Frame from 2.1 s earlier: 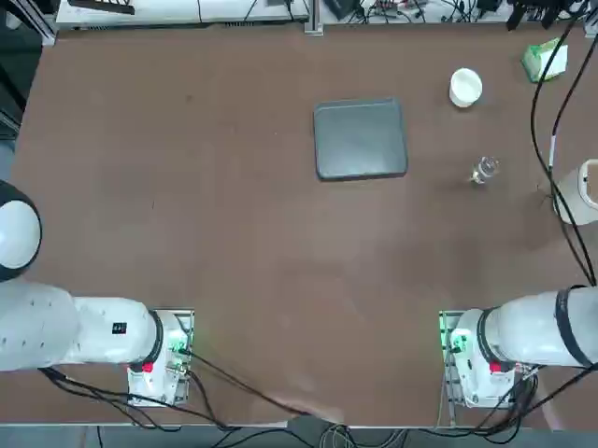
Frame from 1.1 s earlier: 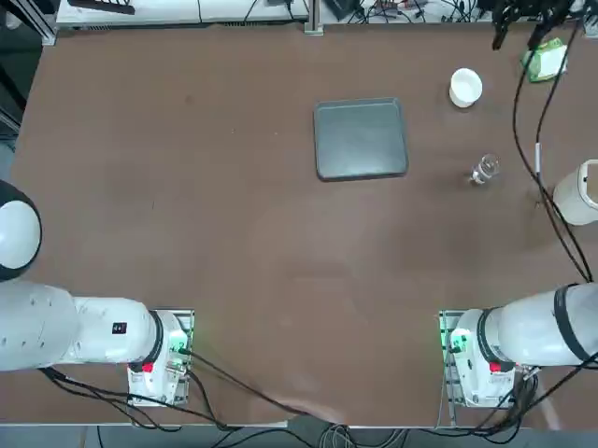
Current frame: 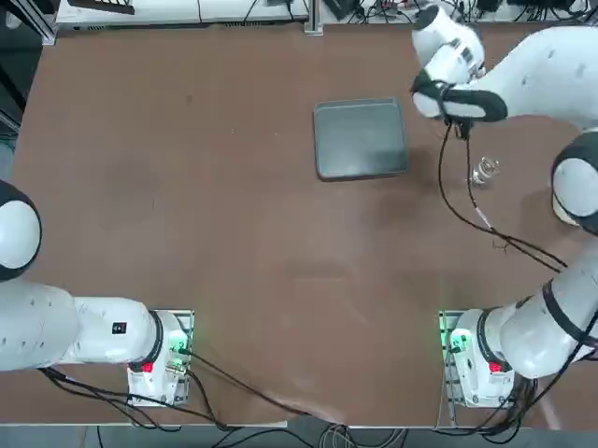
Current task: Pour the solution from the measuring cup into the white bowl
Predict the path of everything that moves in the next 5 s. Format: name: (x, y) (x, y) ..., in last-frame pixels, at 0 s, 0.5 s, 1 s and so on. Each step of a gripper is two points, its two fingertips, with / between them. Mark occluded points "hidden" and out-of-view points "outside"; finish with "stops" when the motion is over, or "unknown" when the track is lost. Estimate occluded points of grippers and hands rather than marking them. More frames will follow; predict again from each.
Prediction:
small clear measuring cup: (484, 171) (484, 171) (484, 171) (484, 171) (485, 170) (486, 170) (487, 169) (486, 147) (485, 129) hidden hidden
right gripper: (462, 136)/(490, 123) (464, 161)/(489, 139) (470, 172)/(491, 150) (477, 178)/(494, 156) (481, 180)/(495, 159) (483, 181)/(495, 160) (485, 181)/(494, 161) (483, 158)/(492, 138) (475, 124)/(488, 106) (465, 104)/(482, 92) (459, 94)/(477, 91)

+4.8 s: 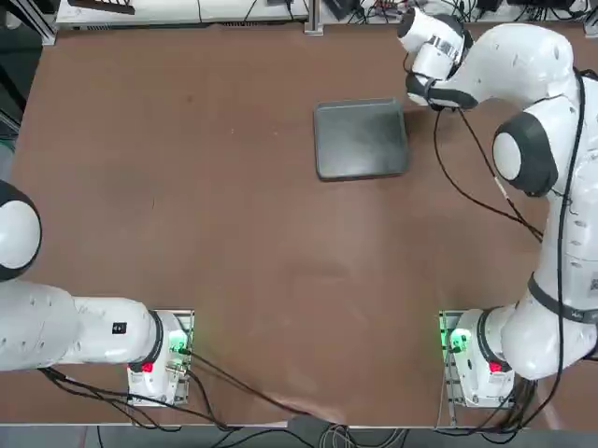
small clear measuring cup: hidden (463, 91) (462, 88) (463, 82) (465, 74) (466, 72) (465, 71) (466, 67) (466, 62) (466, 59) (476, 63)
right gripper: (462, 98)/(479, 90) (456, 91)/(474, 91) (453, 84)/(469, 94) (453, 79)/(469, 93) (456, 68)/(472, 84) (460, 64)/(474, 81) (460, 61)/(472, 80) (462, 55)/(472, 77) (462, 49)/(471, 74) (462, 47)/(471, 71) (471, 52)/(483, 73)

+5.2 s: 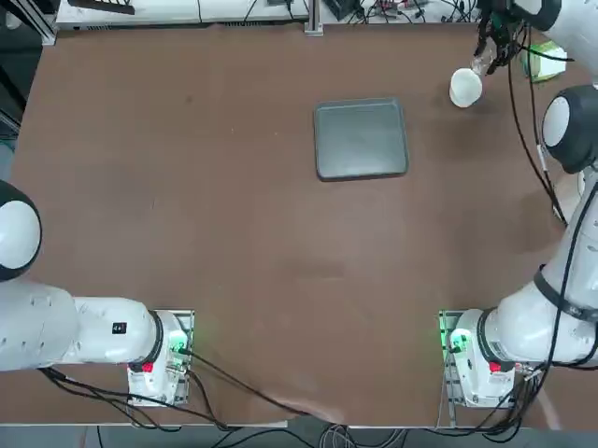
small clear measuring cup: (481, 64) (499, 73) (506, 97) (513, 120) (518, 138) hidden hidden hidden (489, 164) stops
right gripper: (476, 55)/(490, 74) (493, 66)/(509, 79) (499, 92)/(516, 98) (506, 119)/(523, 117) (509, 141)/(526, 133) (503, 151)/(519, 138) (495, 157)/(509, 141) (489, 162)/(502, 146) (485, 174)/(496, 155) (483, 179)/(495, 157) (479, 179)/(491, 153)

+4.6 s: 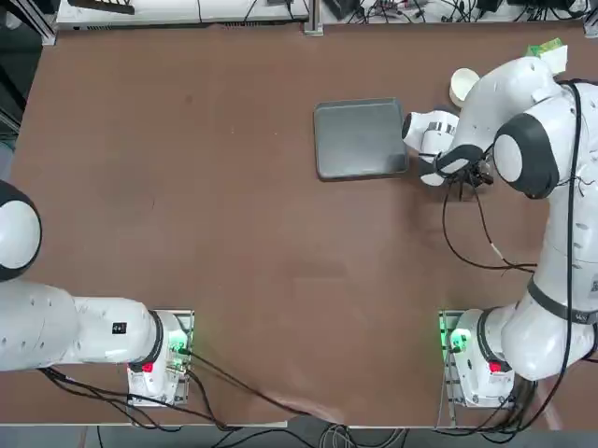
right gripper: (483, 180)/(495, 157) (477, 178)/(490, 151) (462, 144)/(486, 119) (462, 141)/(486, 118) (462, 139)/(486, 116) (462, 137)/(485, 114) (462, 134)/(485, 112) (462, 132)/(485, 110) (462, 130)/(485, 108) stops

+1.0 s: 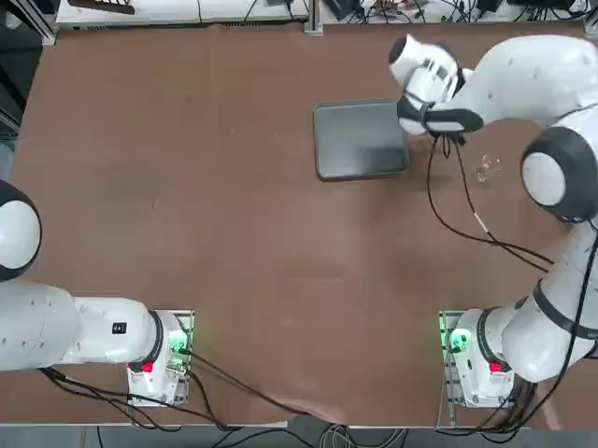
right gripper: (462, 144)/(486, 119) (462, 141)/(486, 118) (462, 139)/(486, 116) (462, 137)/(485, 114) (462, 134)/(485, 112) (462, 132)/(485, 110) (462, 130)/(485, 108) (462, 127)/(485, 106) (461, 125)/(484, 104) stops

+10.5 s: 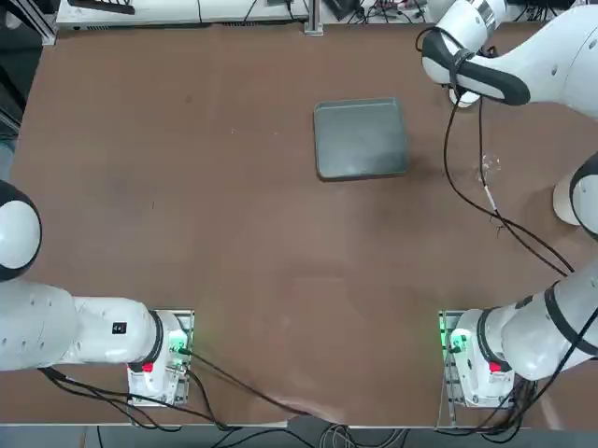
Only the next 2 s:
right gripper: (460, 94)/(482, 79) (459, 96)/(481, 81) (458, 98)/(478, 82) (464, 93)/(479, 79) (462, 83)/(493, 75)

